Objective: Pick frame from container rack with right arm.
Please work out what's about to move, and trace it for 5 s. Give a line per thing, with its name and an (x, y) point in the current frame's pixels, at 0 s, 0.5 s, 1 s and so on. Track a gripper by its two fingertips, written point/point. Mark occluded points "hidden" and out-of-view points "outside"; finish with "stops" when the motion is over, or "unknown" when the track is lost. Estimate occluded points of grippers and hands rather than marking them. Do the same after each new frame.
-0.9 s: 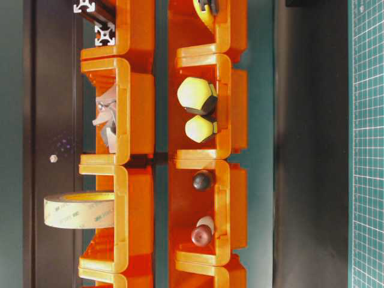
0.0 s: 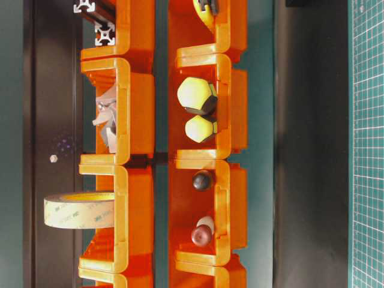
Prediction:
black aluminium extrusion frame: (100, 12) (100, 12) (100, 12) (100, 12) (100, 12) (84, 10) (57, 8) (53, 25) (184, 72) (342, 125) (365, 145)
black robot gripper: outside outside outside outside (103, 25)/(122, 10) outside outside outside outside (308, 107)/(343, 84) (336, 130)/(370, 109)

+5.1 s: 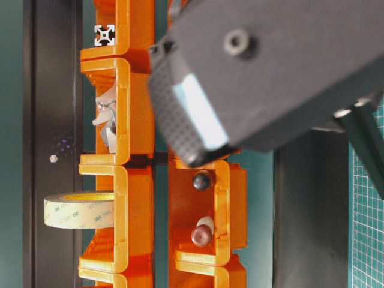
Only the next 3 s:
black aluminium extrusion frame: (372, 147) (381, 165) (382, 173) (382, 176) stops
black robot gripper: (344, 131)/(378, 110) (367, 128)/(383, 112) (354, 103)/(354, 39) (209, 60)/(266, 43) outside outside outside

